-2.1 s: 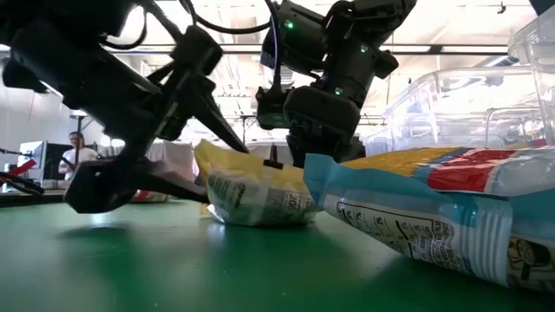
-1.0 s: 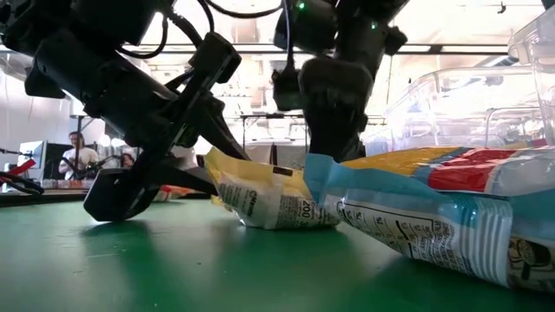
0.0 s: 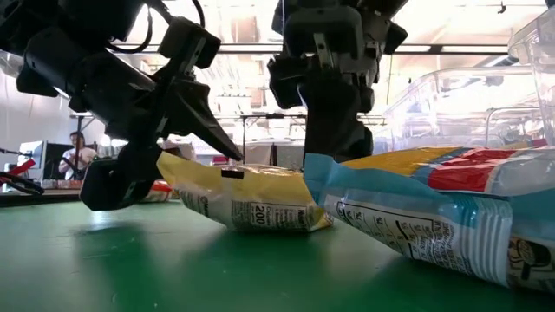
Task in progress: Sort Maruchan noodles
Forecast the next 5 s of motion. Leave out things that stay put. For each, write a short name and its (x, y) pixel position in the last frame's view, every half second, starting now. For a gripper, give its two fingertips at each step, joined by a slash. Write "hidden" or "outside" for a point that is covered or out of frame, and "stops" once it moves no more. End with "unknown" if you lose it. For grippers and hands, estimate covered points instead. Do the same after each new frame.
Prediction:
yellow Maruchan ramen packet: (251, 194) (248, 191) (265, 178) (259, 176) (262, 175) (255, 179) (251, 176) (248, 170) (246, 74) (249, 55) (271, 42)
robot's left gripper: (223, 186)/(237, 162) (211, 180)/(231, 143) (197, 167)/(219, 133) (213, 173)/(237, 138) (240, 190)/(271, 148) (231, 198)/(258, 166) (236, 189)/(252, 170) (238, 172)/(252, 153) (251, 74)/(256, 54) (253, 52)/(255, 30) (272, 40)/(273, 21)
robot's right gripper: (305, 192)/(306, 193) (304, 233)/(304, 233) (316, 290)/(316, 290) (308, 287)/(308, 287) (308, 287)/(308, 287) (301, 269)/(301, 269) (340, 207)/(341, 209) (381, 144)/(381, 156) (326, 66)/(328, 89) (293, 38)/(294, 70) (285, 31)/(282, 67)

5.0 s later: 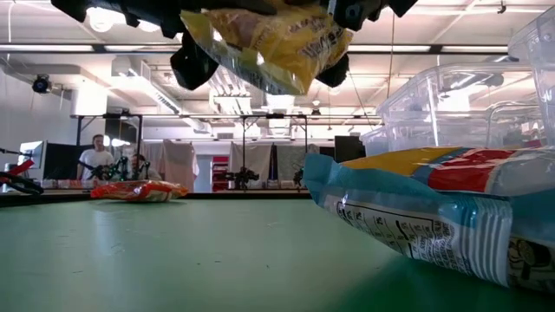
yellow Maruchan ramen packet: (271, 42) (301, 38) (331, 34) (349, 31) hidden hidden hidden hidden hidden hidden hidden
robot's left gripper: (272, 40)/(273, 21) (274, 41)/(276, 16) (245, 55)/(248, 26) (235, 72)/(239, 47) (236, 83)/(242, 61) (236, 85)/(243, 64) (236, 89)/(244, 67) (224, 102)/(235, 80) (92, 60)/(114, 28) outside outside
robot's right gripper: (285, 31)/(282, 67) (282, 44)/(282, 63) (312, 73)/(312, 77) outside/(412, 0) outside outside outside (510, 9)/(498, 30) (372, 57)/(368, 65) (326, 10)/(317, 23) (326, 10)/(317, 23)

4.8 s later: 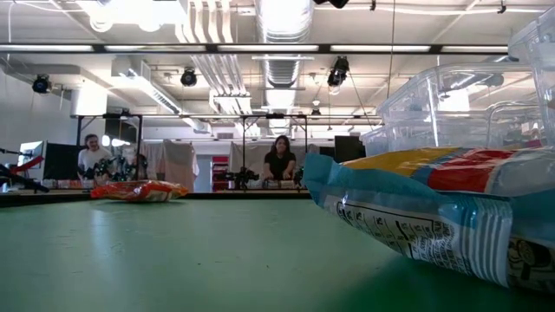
yellow Maruchan ramen packet: hidden hidden hidden (200, 198) (200, 198) (200, 198) (199, 197) (199, 190) (229, 169) (215, 175) (201, 181)
robot's left gripper: outside (2, 203)/(60, 195) (173, 177)/(202, 169) (142, 132)/(167, 117) (157, 149)/(182, 122) (136, 162)/(161, 135) (143, 155)/(166, 127) (134, 160)/(156, 134) (156, 163)/(174, 136) (166, 166)/(184, 139) (176, 185)/(199, 158)
robot's right gripper: (325, 10)/(317, 22) (333, 16)/(324, 28) (303, 38)/(300, 52) (272, 108)/(278, 120) (263, 112)/(268, 122) (245, 161)/(253, 167) (244, 198)/(253, 203) (252, 219)/(262, 223) (270, 232)/(279, 234) (268, 234)/(277, 236) (258, 234)/(267, 237)

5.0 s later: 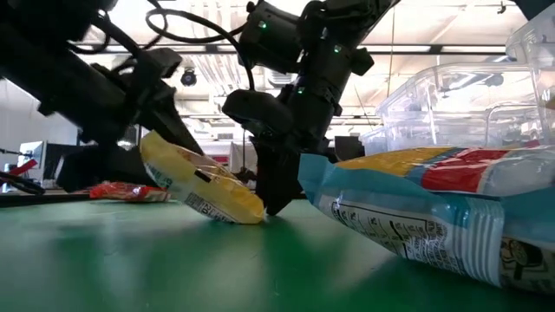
yellow Maruchan ramen packet: (201, 181) (205, 178) (202, 176) (191, 160) (175, 109) (161, 64) (162, 46) (181, 33) (198, 30) (215, 26) (207, 110)
robot's left gripper: (176, 185)/(199, 158) (194, 190)/(215, 163) (203, 178)/(213, 163) (198, 155)/(206, 142) (176, 77)/(176, 55) (179, 68)/(179, 44) (181, 53)/(179, 27) (200, 42)/(198, 18) (222, 29)/(221, 8) (231, 24)/(230, 5) (236, 22)/outside
robot's right gripper: (258, 234)/(267, 237) (256, 233)/(265, 236) (271, 203)/(279, 206) (283, 160)/(289, 165) (270, 103)/(275, 113) (246, 72)/(251, 85) (241, 38)/(248, 71) (236, 23)/(238, 60) (229, 9)/(227, 45) (229, 5)/(227, 40) (230, 18)/(229, 34)

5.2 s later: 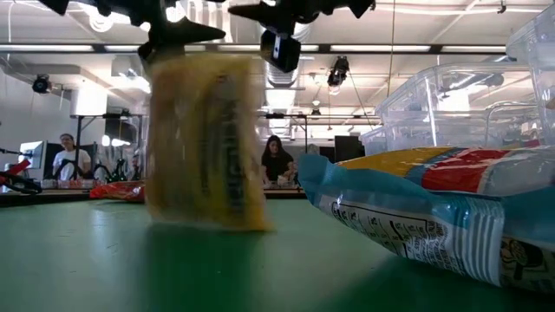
yellow Maruchan ramen packet: (204, 143) (164, 170) (124, 198) (114, 214) (173, 211) (229, 207) (231, 206) (234, 203) (238, 201) stops
robot's left gripper: (227, 35)/(227, 6) (152, 95)/(154, 71) (12, 148)/(31, 108) outside/(15, 157) (115, 230)/(145, 193) (163, 212)/(186, 182) (170, 148)/(185, 110) (175, 196)/(193, 167) (189, 200)/(207, 169) (187, 203)/(205, 172) (179, 187)/(194, 160)
robot's right gripper: (232, 16)/(231, 30) (249, 64)/(250, 71) (234, 91)/(236, 109) (176, 115)/(177, 133) (177, 126)/(179, 147) (266, 159)/(269, 178) (278, 209)/(279, 220) (290, 223)/(290, 231) (293, 219)/(294, 226) (302, 209)/(304, 212) (295, 247)/(296, 246)

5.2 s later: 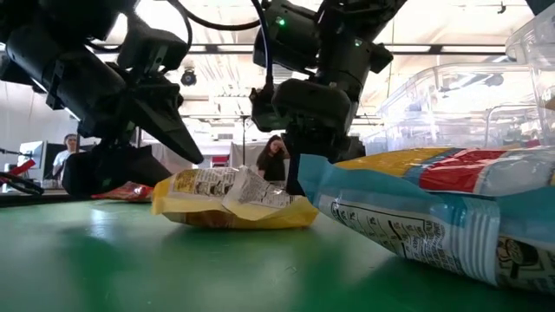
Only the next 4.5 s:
yellow Maruchan ramen packet: (236, 199) (230, 199) (218, 199) (208, 198) (204, 198) (212, 191) (222, 177) (225, 175) (244, 112) (279, 10)
robot's left gripper: (181, 190)/(197, 165) (158, 205)/(176, 182) (157, 197)/(175, 175) (153, 194)/(173, 166) (156, 217)/(185, 188) (185, 215)/(212, 179) (208, 191)/(231, 151) (216, 176)/(226, 158) (225, 150)/(233, 130) (258, 30)/(258, 5)
robot's right gripper: (296, 257)/(297, 257) (292, 261)/(294, 260) (281, 253)/(284, 253) (272, 248)/(275, 249) (273, 250)/(275, 250) (271, 249)/(273, 249) (251, 234)/(253, 234) (272, 201)/(274, 202) (305, 86)/(307, 95) outside/(335, 27)

